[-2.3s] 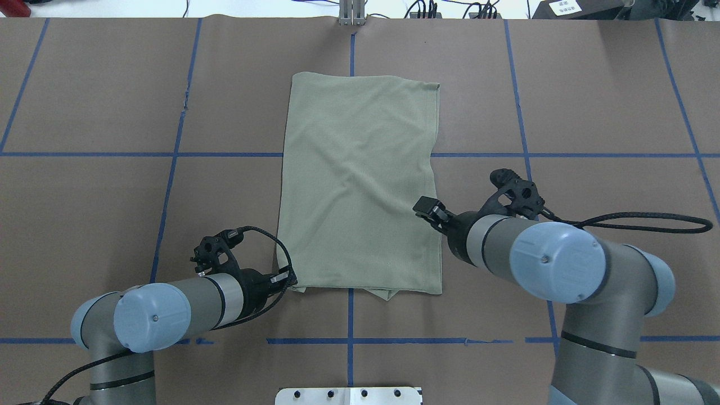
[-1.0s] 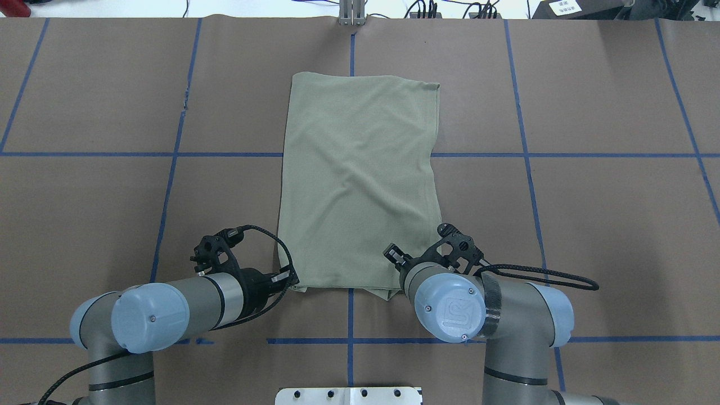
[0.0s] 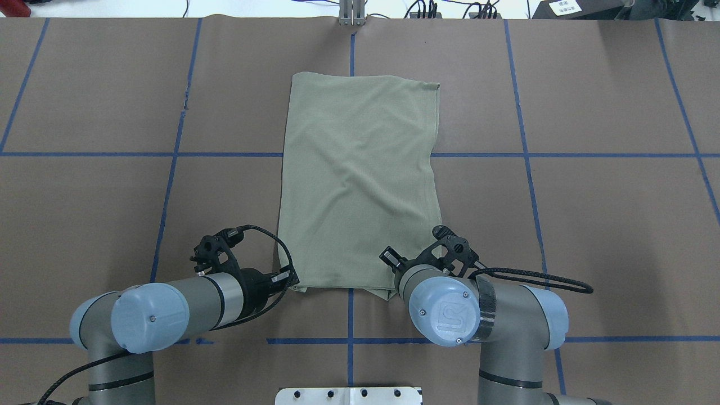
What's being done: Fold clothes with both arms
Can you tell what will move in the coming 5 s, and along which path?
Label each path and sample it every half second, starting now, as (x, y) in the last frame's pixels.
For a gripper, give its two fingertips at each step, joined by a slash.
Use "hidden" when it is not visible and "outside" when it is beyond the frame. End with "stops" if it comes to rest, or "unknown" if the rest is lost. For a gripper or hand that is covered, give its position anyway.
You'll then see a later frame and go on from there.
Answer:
olive green shirt: (360, 185) (360, 185) (360, 185) (358, 196) (353, 234) (353, 222) (354, 213) (354, 209) (353, 204) stops
robot's left gripper: (296, 278)/(297, 277) (297, 278)/(298, 277) (299, 277)/(300, 277) (298, 279)/(299, 279) (275, 299)/(277, 298) (283, 260)/(284, 259) (274, 210)/(276, 209) (283, 179)/(285, 179) (284, 160)/(285, 160) (284, 152)/(285, 152) (287, 149)/(289, 149)
robot's right gripper: (394, 259)/(414, 277) (394, 261)/(409, 274) (393, 265)/(394, 266) (398, 262)/(400, 263) (419, 275)/(421, 277) (407, 242)/(409, 243) (404, 207)/(405, 208) (396, 188)/(397, 188) (393, 169)/(395, 170) (390, 160)/(391, 161) (389, 158)/(396, 163)

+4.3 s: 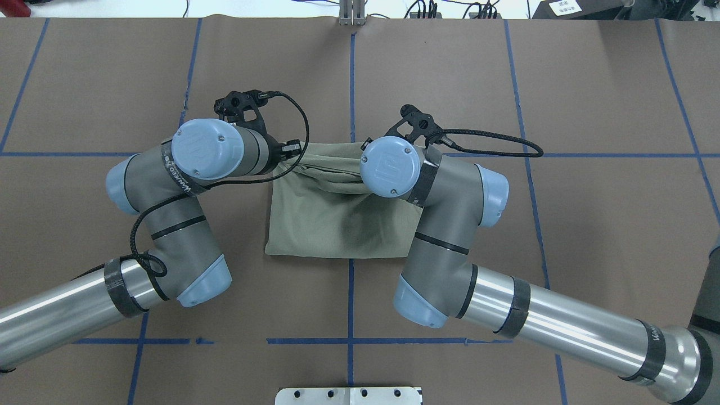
robot's left gripper: (283, 155)/(285, 155) (286, 150)/(287, 150) (274, 141)/(294, 139) (242, 118)/(283, 119) stops
robot's right gripper: (391, 163)/(392, 163) (391, 160)/(392, 161) (382, 154)/(401, 164) (358, 170)/(399, 184) (362, 193)/(402, 201) (390, 151)/(427, 159) (431, 96)/(469, 102) (393, 93)/(431, 103) (363, 128)/(394, 141) (371, 145)/(390, 153) (383, 146)/(386, 147)

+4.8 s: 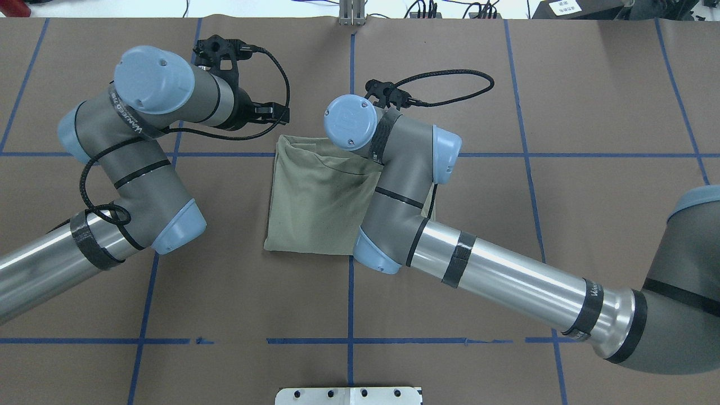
robot's left gripper: (243, 119)/(283, 120) (242, 119)/(282, 121) (239, 121)/(279, 122) (241, 127)/(282, 128) (255, 143)/(294, 138) (277, 143)/(305, 135) (285, 150)/(308, 144) (292, 155)/(302, 152) (283, 142)/(285, 142) (276, 135)/(283, 134) (235, 113)/(273, 116)
robot's right gripper: (376, 145)/(390, 151) (391, 142)/(392, 143) (404, 136)/(405, 136) (387, 119)/(416, 124) (407, 100)/(450, 101) (415, 100)/(458, 100) (417, 102)/(460, 102) (417, 102)/(461, 102) (417, 103)/(460, 104) (420, 106)/(463, 106) (429, 102)/(472, 100)

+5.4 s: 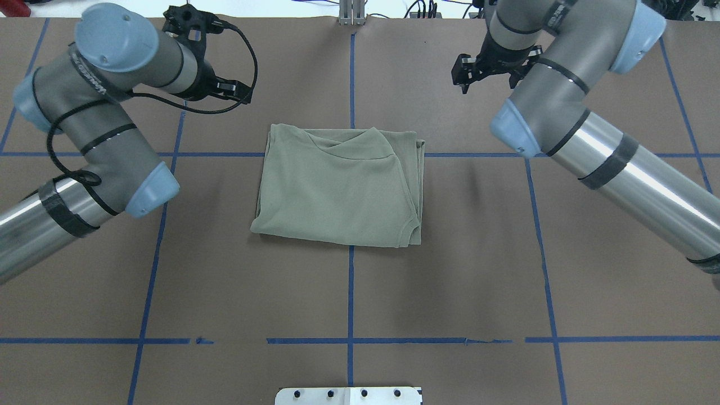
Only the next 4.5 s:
robot's left gripper: (203, 90)/(244, 99) (64, 33)/(107, 58) outside outside outside outside outside outside outside outside
robot's right gripper: (466, 91)/(510, 86) (595, 81)/(640, 68) (707, 101)/outside outside outside outside stops

